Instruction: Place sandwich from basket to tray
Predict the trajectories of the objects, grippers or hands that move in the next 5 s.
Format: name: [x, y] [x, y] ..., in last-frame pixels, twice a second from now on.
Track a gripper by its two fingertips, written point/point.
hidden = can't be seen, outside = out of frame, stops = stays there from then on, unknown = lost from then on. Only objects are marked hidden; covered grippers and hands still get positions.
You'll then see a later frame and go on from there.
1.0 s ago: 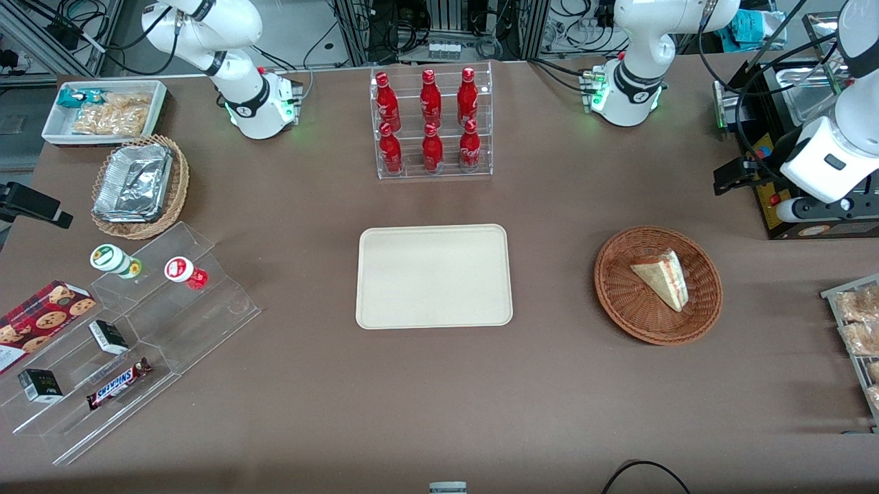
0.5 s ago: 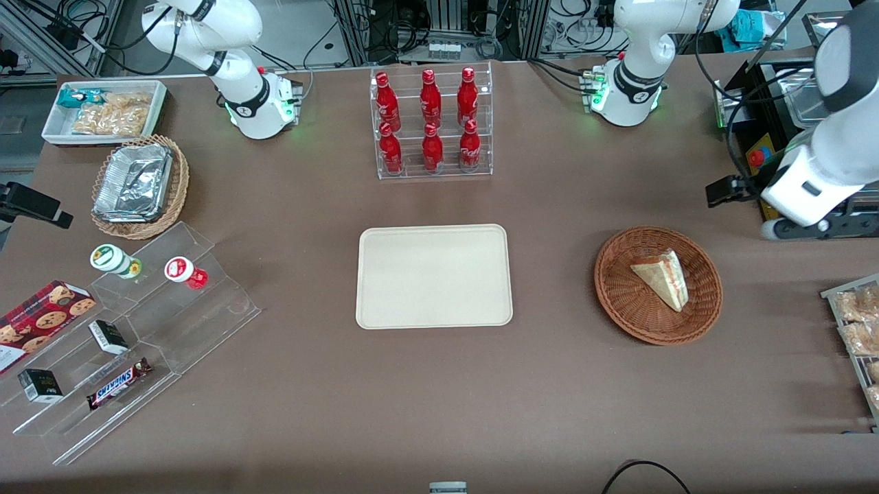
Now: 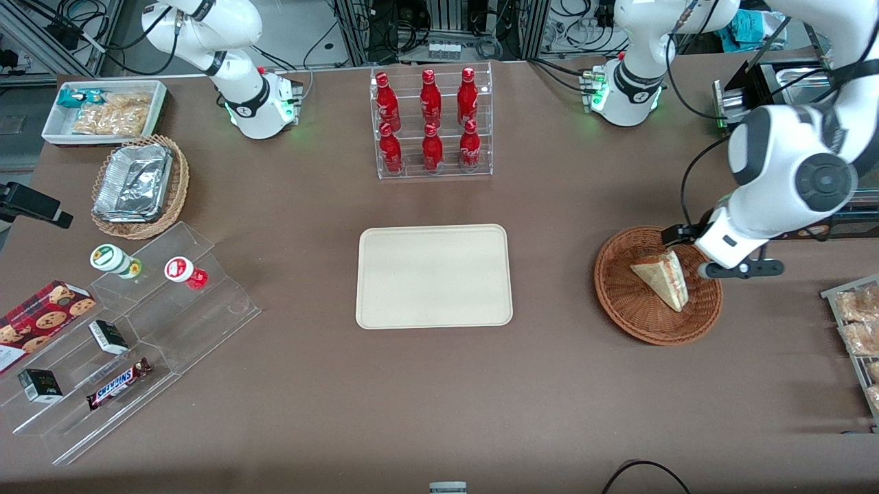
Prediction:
wrapped triangular sandwich: [663, 279] [663, 279] [663, 279] [663, 279] [658, 278] [615, 279] [538, 290] [468, 280] [438, 275] [431, 273] [431, 272]
gripper: [668, 244]/[712, 241] [661, 258]/[696, 244] [661, 278]/[683, 252] [656, 278]/[671, 254] [662, 269]/[666, 263] [617, 261]/[622, 257] [535, 271]/[540, 269] [467, 262]/[473, 260] [435, 257]/[440, 256] [426, 259]/[439, 255] [409, 260]/[445, 251]

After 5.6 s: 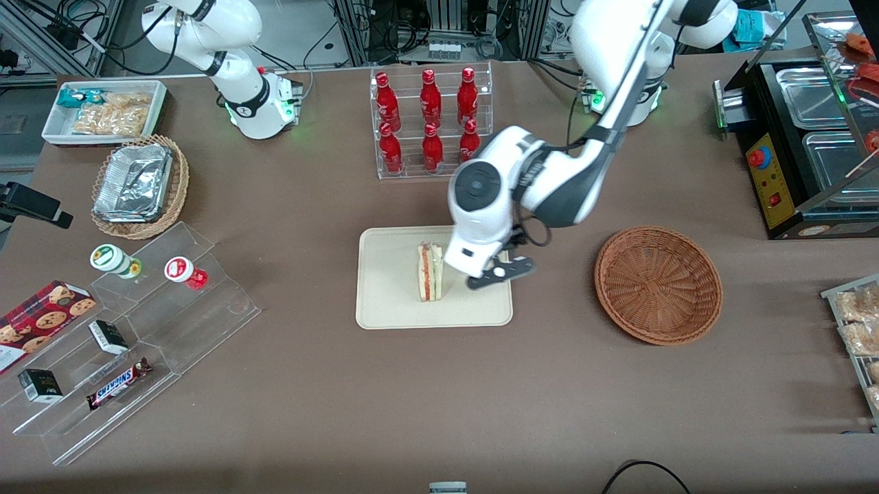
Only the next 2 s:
gripper: [469, 263]/[508, 250] [561, 257]/[604, 248] [637, 222]/[684, 218] [710, 195]/[763, 196] unknown

